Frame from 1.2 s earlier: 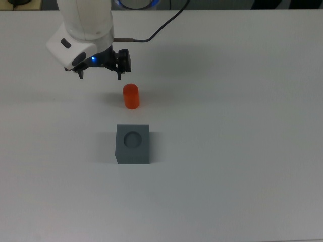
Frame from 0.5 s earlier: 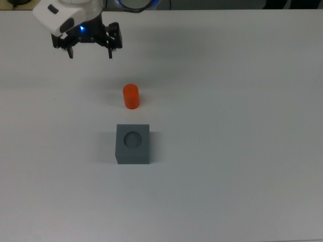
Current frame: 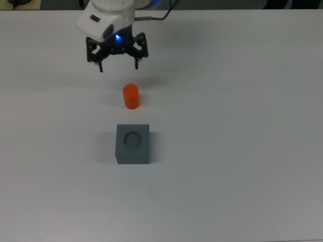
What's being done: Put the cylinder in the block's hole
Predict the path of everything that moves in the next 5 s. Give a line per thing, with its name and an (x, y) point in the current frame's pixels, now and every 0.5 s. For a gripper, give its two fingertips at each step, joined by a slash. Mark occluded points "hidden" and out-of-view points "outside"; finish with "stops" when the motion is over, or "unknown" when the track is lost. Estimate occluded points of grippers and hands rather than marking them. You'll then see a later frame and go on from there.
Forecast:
orange cylinder: (131, 96) (131, 96) (132, 97) (131, 100) (127, 110) (129, 125) (130, 127) (130, 129) (131, 133) stops
gripper: (103, 70)/(135, 67) (120, 90)/(150, 85) (126, 94)/(145, 90) (121, 97)/(138, 96) (116, 102)/(135, 101) (118, 120)/(136, 120) (120, 122)/(138, 122) (120, 123)/(138, 123) (120, 127)/(140, 126) (104, 101)/(139, 100) (84, 68)/(118, 70)

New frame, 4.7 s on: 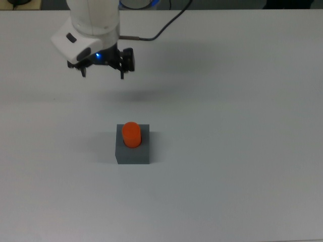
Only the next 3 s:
gripper: (88, 77)/(122, 78) (85, 69)/(120, 70) (94, 70)/(129, 69) (96, 72)/(131, 70) (96, 74)/(131, 72) stops

